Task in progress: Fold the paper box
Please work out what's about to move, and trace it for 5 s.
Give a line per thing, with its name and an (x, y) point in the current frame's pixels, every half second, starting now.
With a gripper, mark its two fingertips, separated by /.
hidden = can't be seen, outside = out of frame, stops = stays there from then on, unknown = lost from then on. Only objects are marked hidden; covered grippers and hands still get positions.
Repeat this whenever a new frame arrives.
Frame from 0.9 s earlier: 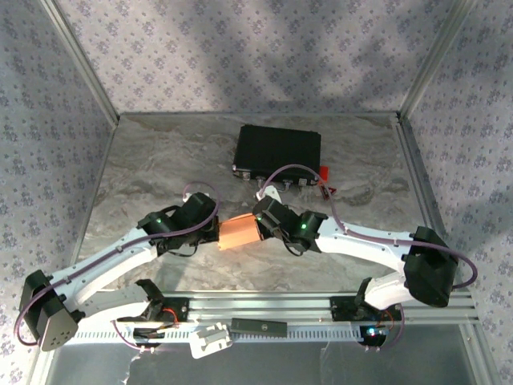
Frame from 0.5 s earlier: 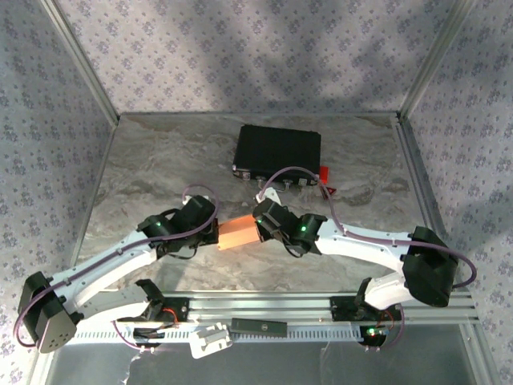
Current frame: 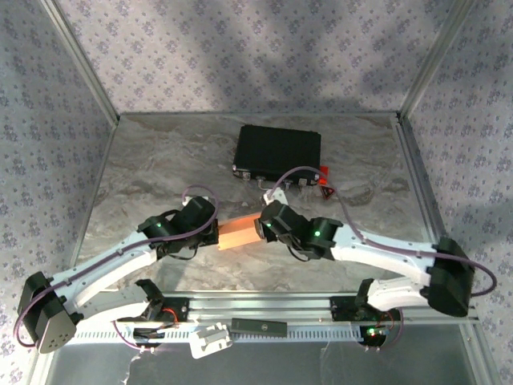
robot's left gripper: (214, 233)/(214, 233) (216, 234)/(216, 234) (216, 234)/(216, 234) (208, 231)/(220, 229) (202, 226)/(214, 221) (207, 230)/(213, 228) (210, 230)/(212, 229) (208, 233)/(214, 230) (203, 225)/(209, 223) stops
robot's right gripper: (259, 221)/(271, 217) (266, 210)/(280, 223) (259, 215)/(267, 231) (259, 218)/(263, 227) (258, 219)/(262, 226) (259, 220)/(261, 226) (260, 218)/(269, 233) (237, 210)/(248, 231) (233, 211)/(242, 234) (235, 214)/(241, 228) (241, 218)/(247, 231)

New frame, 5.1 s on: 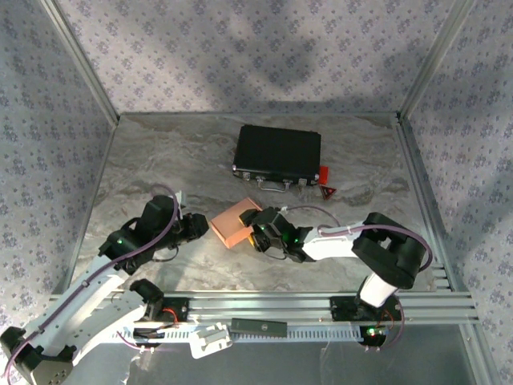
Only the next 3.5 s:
robot's left gripper: (202, 225)/(207, 223) (189, 220)/(204, 214) (151, 212)/(177, 199) (133, 216)/(163, 207) (145, 201)/(174, 200) (147, 187)/(175, 186) (144, 185)/(171, 182) (144, 185)/(171, 182)
robot's right gripper: (242, 218)/(249, 234) (266, 201)/(280, 223) (357, 187)/(386, 204) (367, 206)/(397, 216) (360, 202)/(389, 210) (353, 195)/(382, 200) (343, 191)/(371, 193) (345, 179)/(373, 181)

